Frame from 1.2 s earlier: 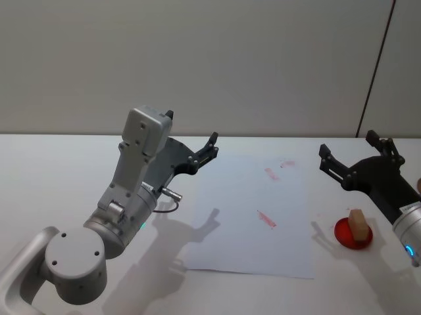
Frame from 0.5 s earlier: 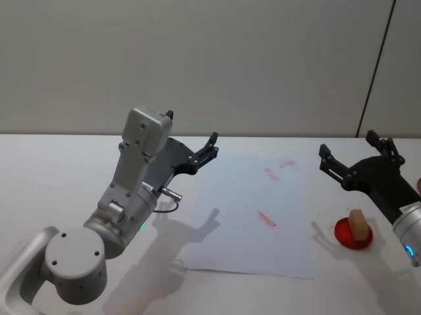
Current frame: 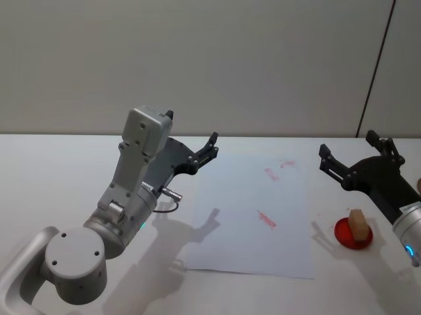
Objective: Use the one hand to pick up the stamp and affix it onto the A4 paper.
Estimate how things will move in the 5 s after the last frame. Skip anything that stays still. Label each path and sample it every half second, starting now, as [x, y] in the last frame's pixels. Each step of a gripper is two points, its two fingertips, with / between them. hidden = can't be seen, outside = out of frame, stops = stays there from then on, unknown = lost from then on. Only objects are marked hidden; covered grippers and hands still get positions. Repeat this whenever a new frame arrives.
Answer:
robot's right gripper: [322, 151]/[365, 137] [322, 151]/[365, 137] [330, 158]/[374, 144] [368, 179]/[415, 167] [357, 194]/[401, 181] [352, 207]/[395, 195] [350, 219]/[393, 208] [339, 228]/[381, 217] [334, 231]/[374, 220] [330, 232]/[366, 222] [338, 229]/[356, 224]

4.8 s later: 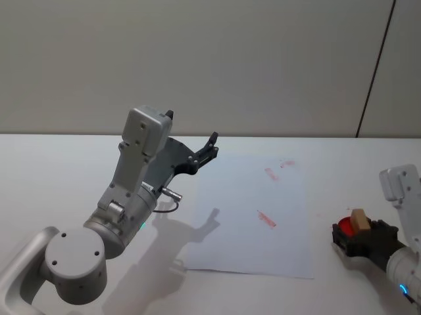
tan block stamp: [360, 224] [359, 219] [357, 214] [337, 203] [313, 191] [294, 190] [284, 207] [278, 217] [278, 211] [277, 178] [276, 146]
round red ink pad: [355, 232] [360, 236] [364, 239] [365, 240] [365, 240] [365, 240] [365, 240] [365, 240] [364, 241] hidden [366, 239]
robot's right gripper: [334, 230]/[360, 223] [341, 229]/[352, 225] [344, 218]/[353, 216] [338, 181]/[348, 178] [304, 174]/[313, 169] [275, 197]/[283, 192] [269, 218]/[276, 213] [268, 224]/[275, 218] [269, 222]/[276, 217] [262, 177]/[270, 173] [269, 143]/[278, 139]

